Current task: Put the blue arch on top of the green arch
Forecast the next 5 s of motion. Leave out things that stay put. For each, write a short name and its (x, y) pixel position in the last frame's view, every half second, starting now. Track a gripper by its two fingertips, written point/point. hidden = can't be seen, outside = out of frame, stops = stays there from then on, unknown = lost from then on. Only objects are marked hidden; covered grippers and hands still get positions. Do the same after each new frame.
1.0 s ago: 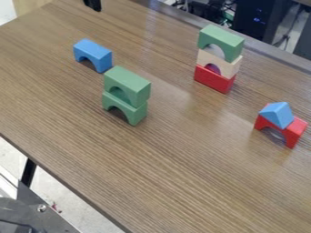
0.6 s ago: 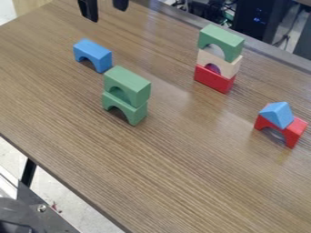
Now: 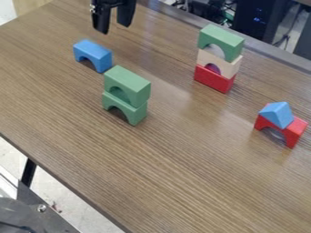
blue arch block: (93, 55) (93, 55) (93, 55) (96, 52) (106, 44) (126, 29) (167, 10) hidden (233, 1) (232, 5) (229, 12)
black robot gripper: (102, 32)/(124, 25) (92, 43)/(112, 35) (87, 44)/(108, 37) (83, 54)/(104, 45) (92, 51)/(109, 42) (113, 36)/(130, 27) outside outside (217, 5)/(231, 0) (217, 11)/(231, 4) (216, 21)/(230, 12)

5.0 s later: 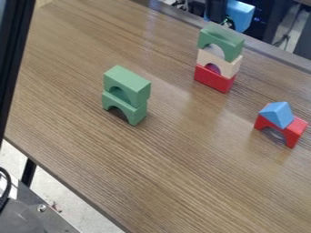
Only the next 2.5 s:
blue arch block: (229, 12) (229, 13) (227, 18) (226, 21) (227, 23) (227, 24)
black robot gripper: (216, 21)/(230, 12) (215, 22)/(229, 13) (213, 26)/(228, 16) (212, 29)/(227, 20) (213, 32)/(228, 22) (208, 34)/(232, 19)

